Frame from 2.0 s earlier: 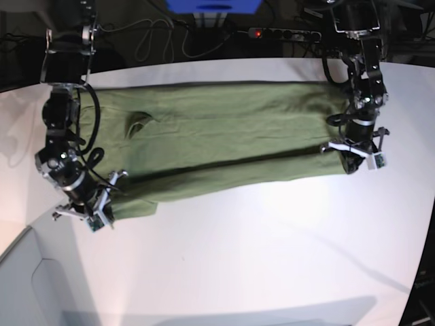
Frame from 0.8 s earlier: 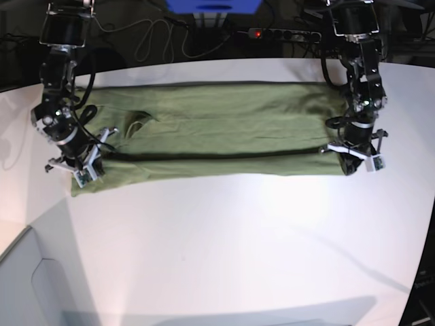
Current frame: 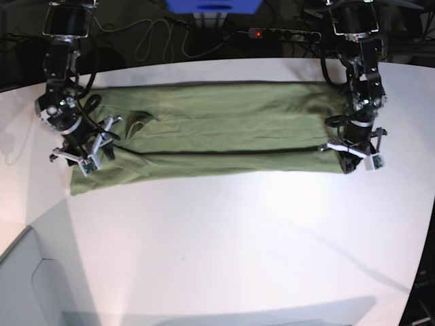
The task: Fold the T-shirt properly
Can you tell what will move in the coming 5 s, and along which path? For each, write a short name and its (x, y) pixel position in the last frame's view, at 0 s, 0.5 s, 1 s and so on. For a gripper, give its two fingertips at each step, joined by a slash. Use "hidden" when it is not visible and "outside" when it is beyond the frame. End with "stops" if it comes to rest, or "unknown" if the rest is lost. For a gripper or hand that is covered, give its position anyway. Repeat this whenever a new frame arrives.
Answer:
robot's left gripper: (357, 171)/(356, 171) (368, 171)/(350, 177) (370, 164)/(352, 170) (388, 155)/(371, 163) (386, 148)/(369, 155) (385, 145)/(368, 153) (385, 145)/(368, 153) (385, 145)/(368, 153) (378, 157)/(356, 166) (361, 169)/(337, 178) (358, 167)/(335, 176)
robot's right gripper: (105, 167)/(91, 174) (101, 181)/(81, 190) (86, 171)/(66, 176) (94, 154)/(74, 163) (103, 167)/(84, 176) (95, 165)/(94, 165) (93, 151)/(93, 151) (98, 140)/(78, 150) (96, 144)/(72, 155) (99, 142)/(75, 152) (99, 142)/(75, 153)

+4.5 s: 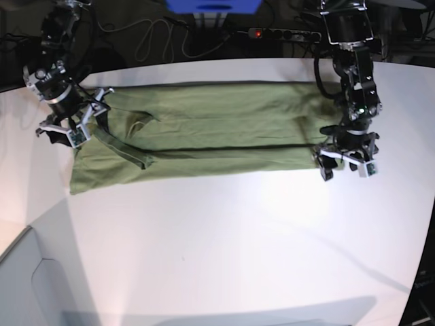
robot's left gripper: (361, 169)/(337, 178) (358, 167)/(335, 176) (353, 169)/(340, 174) (347, 170)/(347, 170) (348, 159)/(348, 159) (362, 148)/(361, 148) (360, 142)/(360, 142) (369, 145)/(359, 148) (370, 137)/(352, 143) (360, 132)/(343, 140) (359, 123)/(343, 131)
robot's right gripper: (99, 142)/(75, 152) (99, 142)/(75, 153) (99, 142)/(75, 153) (99, 142)/(75, 153) (99, 142)/(76, 153) (104, 141)/(80, 152) (103, 142)/(80, 152) (103, 143)/(80, 153) (105, 147)/(81, 157) (110, 145)/(86, 155) (110, 145)/(85, 155)

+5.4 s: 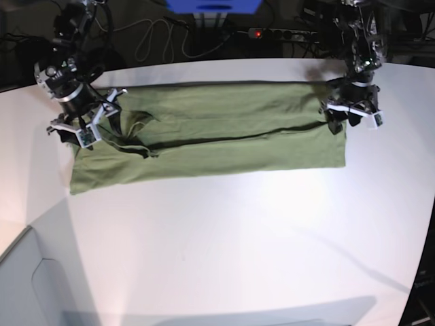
green T-shirt: (206, 130) (208, 129) (208, 129) (207, 128) (207, 128) (206, 130) (199, 138) (171, 137) (163, 136) stops
robot's left gripper: (360, 122)/(344, 129) (354, 123)/(350, 125) (352, 124)/(350, 125) (352, 123)/(350, 124) (353, 124)/(351, 125) (355, 140)/(353, 141) (328, 170)/(326, 171) (230, 165)/(227, 165) (192, 160)/(190, 159) (184, 162)/(182, 161) (193, 176)/(172, 169)
robot's right gripper: (111, 143)/(87, 152) (111, 143)/(87, 152) (126, 154)/(102, 164) (126, 170)/(123, 172) (124, 148)/(123, 149) (110, 142)/(109, 143) (113, 141)/(112, 141) stops

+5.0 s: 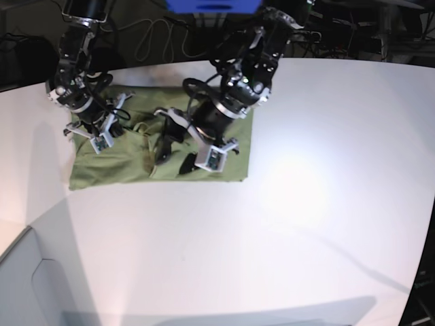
green T-shirt: (161, 135) (161, 135) (161, 135) (161, 135) (161, 135) (162, 135) (162, 136) (175, 137) (192, 138) (207, 139) (209, 138)
robot's left gripper: (193, 176)/(172, 169) (229, 152)/(209, 146) (163, 128)/(145, 115) (245, 159)/(224, 151) (288, 162)/(268, 158) (289, 157)/(269, 154) (288, 155)/(268, 152) (279, 148)/(261, 146) (271, 147)/(252, 144) stops
robot's right gripper: (113, 140)/(112, 141) (113, 141)/(113, 141) (113, 141)/(112, 141) (101, 153)/(82, 160) (84, 149)/(56, 151) (91, 143)/(67, 144) (89, 143)/(88, 144) (106, 155)/(105, 155) (152, 165)/(151, 166) (230, 153)/(230, 154) (248, 158)/(247, 160)

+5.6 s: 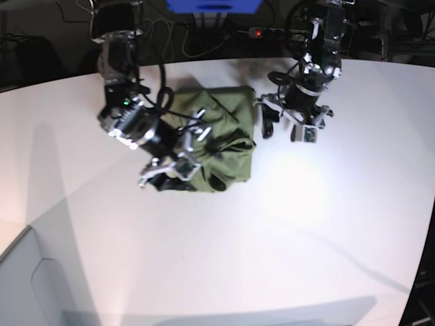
robot's left gripper: (301, 142)/(277, 140) (338, 143)/(315, 145) (364, 137)/(341, 141) (363, 137)/(340, 141) (358, 142)/(335, 147) (361, 142)/(338, 147) (383, 139)/(361, 146) (385, 140)/(363, 147) (384, 139)/(362, 145) (383, 134)/(361, 140) (307, 144)/(284, 148)
robot's right gripper: (216, 170)/(193, 193) (204, 151)/(180, 171) (194, 158)/(193, 159) (169, 170)/(167, 171) (196, 141)/(194, 143) (238, 100)/(222, 124) (194, 161)/(167, 184) (209, 148)/(192, 164) (225, 163)/(224, 164) (244, 168)/(221, 190) (198, 153)/(172, 173)

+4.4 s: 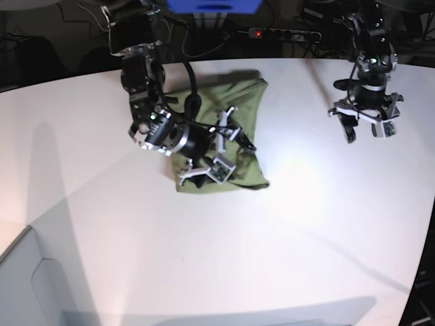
green T-shirt: (214, 135) (215, 136) (215, 137) (214, 139) (200, 146) (168, 157) (167, 144) (165, 132) (168, 132) (171, 135) (173, 137)
robot's left gripper: (383, 134)/(361, 141) (332, 143)/(310, 149) (268, 132)/(247, 136) (254, 130)/(247, 131) (240, 153)/(237, 153) (198, 168)/(196, 166) (167, 151)/(167, 148) (181, 186)/(179, 157) (236, 215)/(221, 189) (344, 176)/(319, 161) (370, 151)/(344, 142)
robot's right gripper: (247, 161)/(228, 183) (201, 159)/(175, 178) (187, 146)/(162, 165) (154, 151)/(127, 167) (102, 162)/(71, 173) (73, 150)/(43, 155) (76, 130)/(46, 134) (79, 127)/(49, 130) (104, 132)/(73, 138) (136, 154)/(133, 155) (128, 126)/(127, 127)

